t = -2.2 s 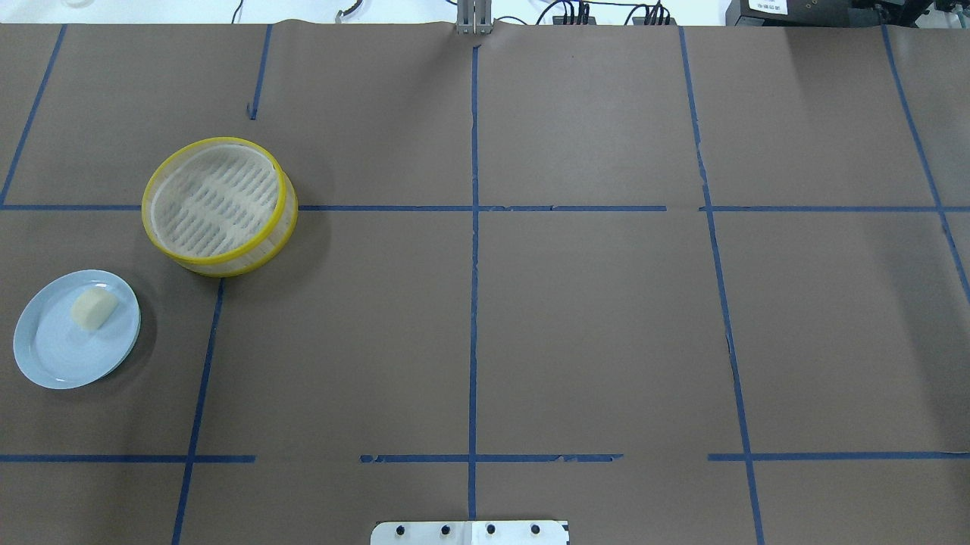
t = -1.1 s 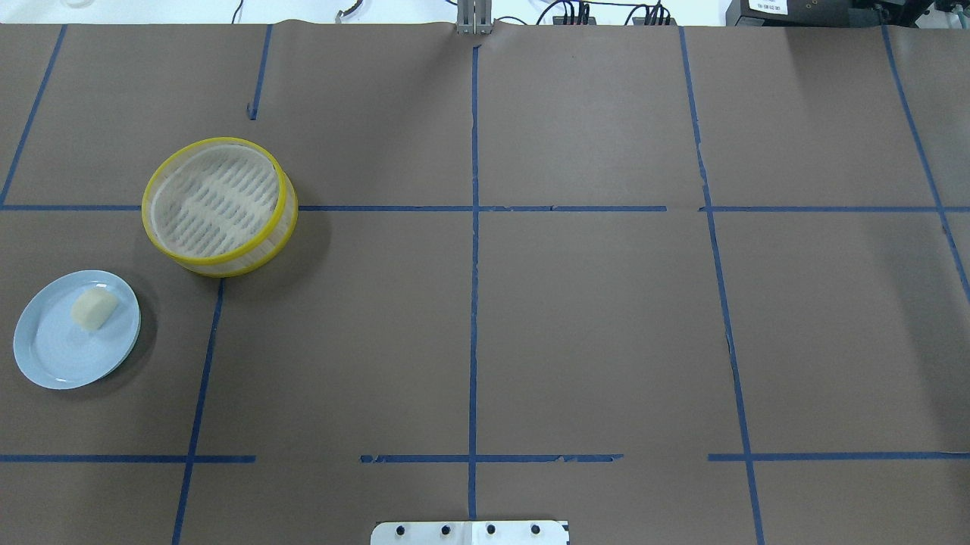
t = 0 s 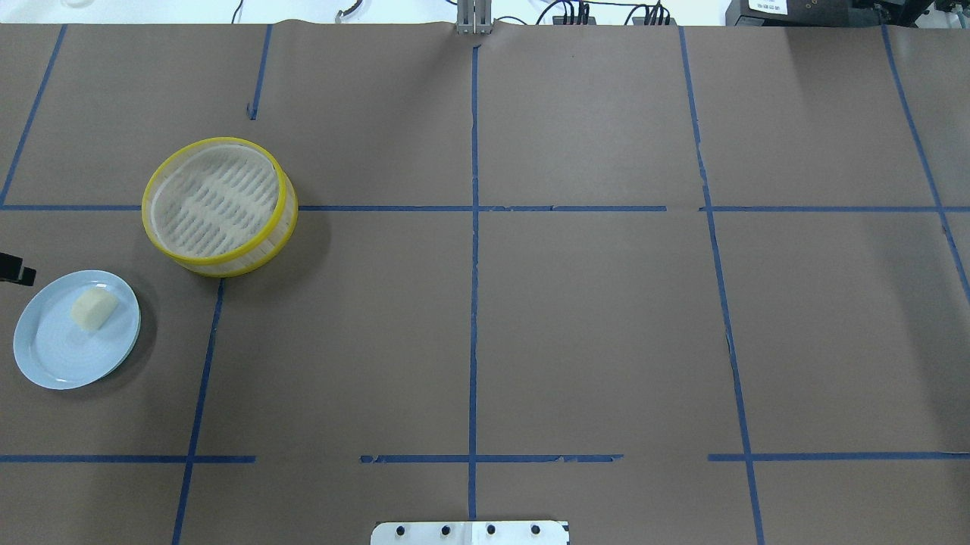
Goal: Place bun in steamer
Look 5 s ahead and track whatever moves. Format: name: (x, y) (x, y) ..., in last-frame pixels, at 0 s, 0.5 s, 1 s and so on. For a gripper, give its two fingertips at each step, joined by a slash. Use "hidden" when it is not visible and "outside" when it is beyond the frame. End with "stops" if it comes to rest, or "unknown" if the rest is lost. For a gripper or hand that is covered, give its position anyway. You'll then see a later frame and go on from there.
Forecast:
black robot gripper: (35, 271)/(32, 285) (96, 277)/(91, 292) (123, 283)/(118, 299) (111, 295)/(105, 312) (111, 298)/(103, 315) (112, 298)/(105, 315) (114, 302)/(108, 318) (117, 303)/(111, 319) (115, 301)/(109, 318) (109, 300)/(103, 317) (103, 303)/(95, 318)

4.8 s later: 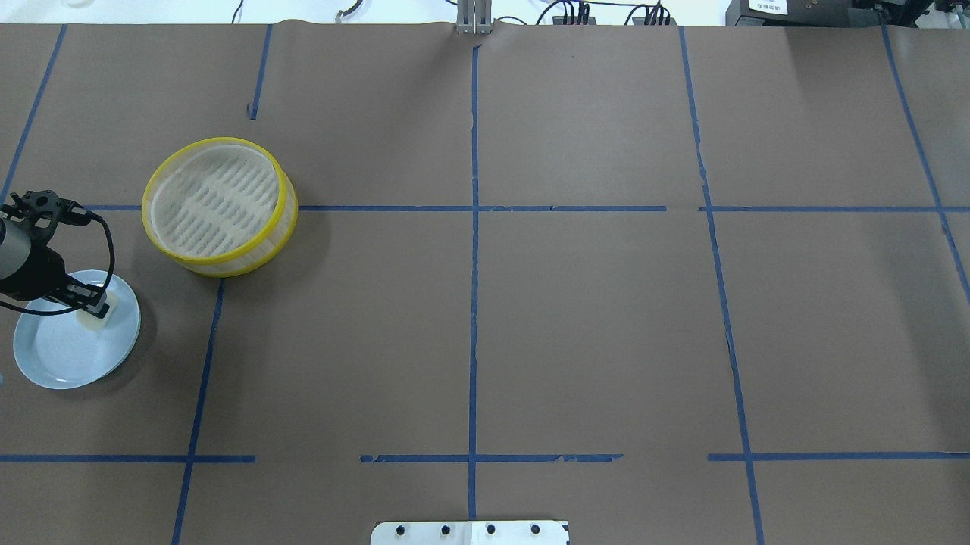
white bun: (95, 309) (73, 305) (26, 238) (48, 161) (157, 158) (217, 190) (221, 201) stops
black robot gripper: (108, 301)/(100, 316) (85, 298)/(78, 313) (39, 231)/(31, 246) (61, 153)/(53, 168) (168, 149)/(162, 163) (229, 184)/(223, 200) (232, 193)/(224, 210) (232, 193)/(224, 210) (228, 177)/(221, 197) (225, 160)/(218, 183) outside

